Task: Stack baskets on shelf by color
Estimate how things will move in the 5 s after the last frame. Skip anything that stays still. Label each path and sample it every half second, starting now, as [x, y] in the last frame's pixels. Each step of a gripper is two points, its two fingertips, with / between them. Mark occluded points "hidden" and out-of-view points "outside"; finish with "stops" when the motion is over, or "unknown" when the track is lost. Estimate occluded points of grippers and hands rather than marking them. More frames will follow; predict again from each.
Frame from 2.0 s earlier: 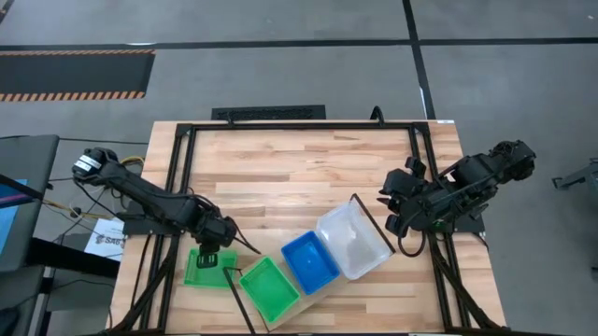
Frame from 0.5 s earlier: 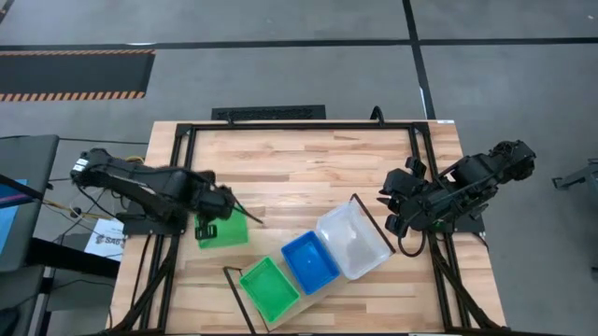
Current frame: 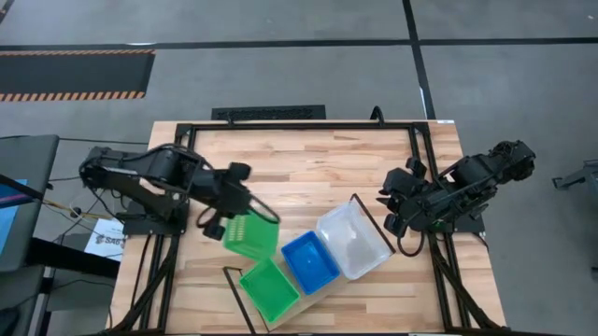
green plastic basket: [251, 234] [258, 269] [264, 283] [261, 288] [261, 289] [263, 289] [265, 289] [267, 290] stops
robot's left gripper: [249, 211]/[249, 211] [266, 243]/[266, 243] [272, 261]/[272, 261] [272, 268]/[272, 268] [273, 269]/[272, 270] [276, 271]/[274, 273] [272, 265]/[272, 265] [265, 266]/[265, 266] [264, 254]/[264, 254] [253, 259]/[253, 259] [253, 259]/[253, 259]

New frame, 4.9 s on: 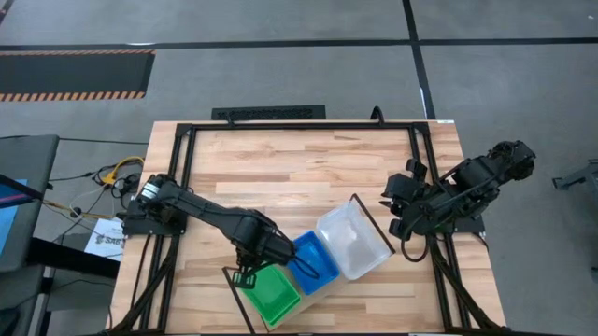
robot's left gripper: [251, 261]/[251, 261] [259, 267]/[259, 267] [255, 278]/[255, 278] [255, 241]/[255, 241] [240, 261]/[241, 262] [253, 289]/[253, 289] [256, 262]/[258, 265] [256, 254]/[264, 264] [255, 271]/[264, 282] [255, 276]/[256, 277] [260, 280]/[260, 280]

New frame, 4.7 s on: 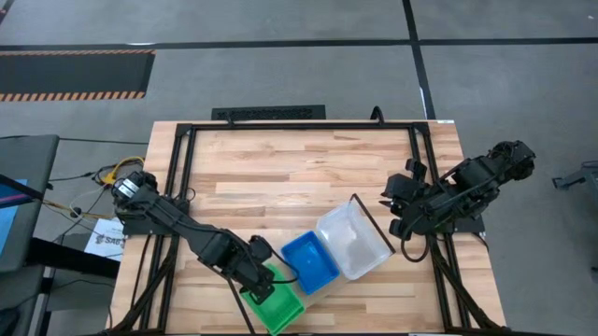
robot's left gripper: [256, 276]/[256, 277] [263, 286]/[263, 286] [263, 285]/[264, 285] [262, 275]/[267, 284] [271, 294]/[272, 294] [266, 283]/[266, 283] [270, 272]/[270, 272] [271, 263]/[271, 263] [278, 266]/[278, 266] [263, 231]/[263, 231] [218, 199]/[218, 199]
robot's right gripper: [380, 202]/[383, 194] [380, 202]/[383, 194] [381, 202]/[383, 194] [381, 202]/[383, 194] [381, 202]/[383, 194] [381, 202]/[383, 195] [381, 202]/[383, 195] [381, 203]/[383, 195] [372, 206]/[374, 198] [380, 183]/[382, 174] [408, 156]/[410, 150]

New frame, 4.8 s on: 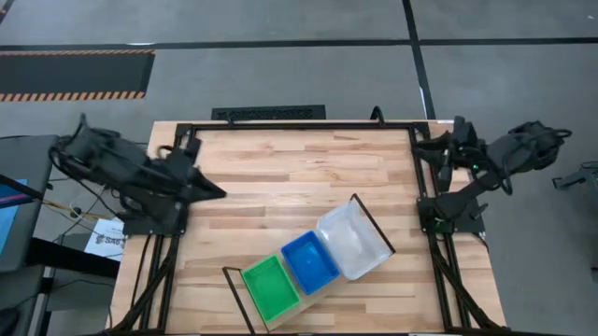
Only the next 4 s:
robot's left gripper: [230, 196]/[230, 196] [206, 204]/[206, 204] [214, 221]/[214, 221] [222, 233]/[222, 233] [226, 228]/[226, 228] stops
robot's right gripper: [408, 151]/[411, 144] [401, 167]/[402, 162] [383, 191]/[383, 186] [376, 198]/[377, 193] stops

